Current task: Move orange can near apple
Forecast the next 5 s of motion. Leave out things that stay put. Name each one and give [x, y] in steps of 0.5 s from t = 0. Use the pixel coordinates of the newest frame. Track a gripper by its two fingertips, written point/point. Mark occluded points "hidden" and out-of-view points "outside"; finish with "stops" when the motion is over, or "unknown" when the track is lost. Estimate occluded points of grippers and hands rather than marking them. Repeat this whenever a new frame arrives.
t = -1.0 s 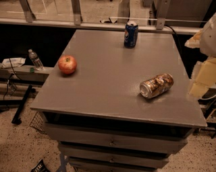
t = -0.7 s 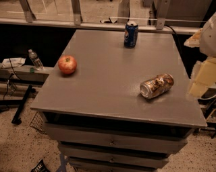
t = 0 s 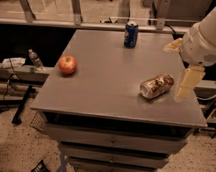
orange can: [157, 86] [157, 86] [157, 86] [156, 86] [156, 88] [156, 87] [155, 80] [154, 73] [153, 69] [148, 67] [135, 63]
robot gripper: [164, 50]/[177, 100] [158, 55]/[176, 102] [157, 59]/[178, 103] [155, 62]/[178, 104] [153, 71]/[170, 101] [152, 77]/[162, 95] [152, 72]/[161, 89] [151, 67]/[159, 82] [150, 64]/[157, 79] [147, 62]/[152, 76] [135, 59]/[139, 72]

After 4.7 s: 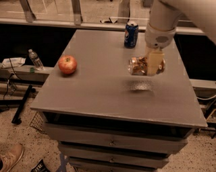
orange can: [146, 66] [129, 61] [112, 55] [104, 59] [96, 63] [91, 65] [91, 64] [91, 63] stops
robot gripper: [146, 62]/[151, 75] [130, 57]/[133, 70] [114, 53]/[114, 64] [106, 56]/[107, 68] [99, 59]/[99, 72] [94, 61]/[94, 74] [94, 61]/[94, 73] [94, 59]/[94, 71] [94, 54]/[93, 74] [96, 49]/[93, 77] [110, 43]/[106, 73]

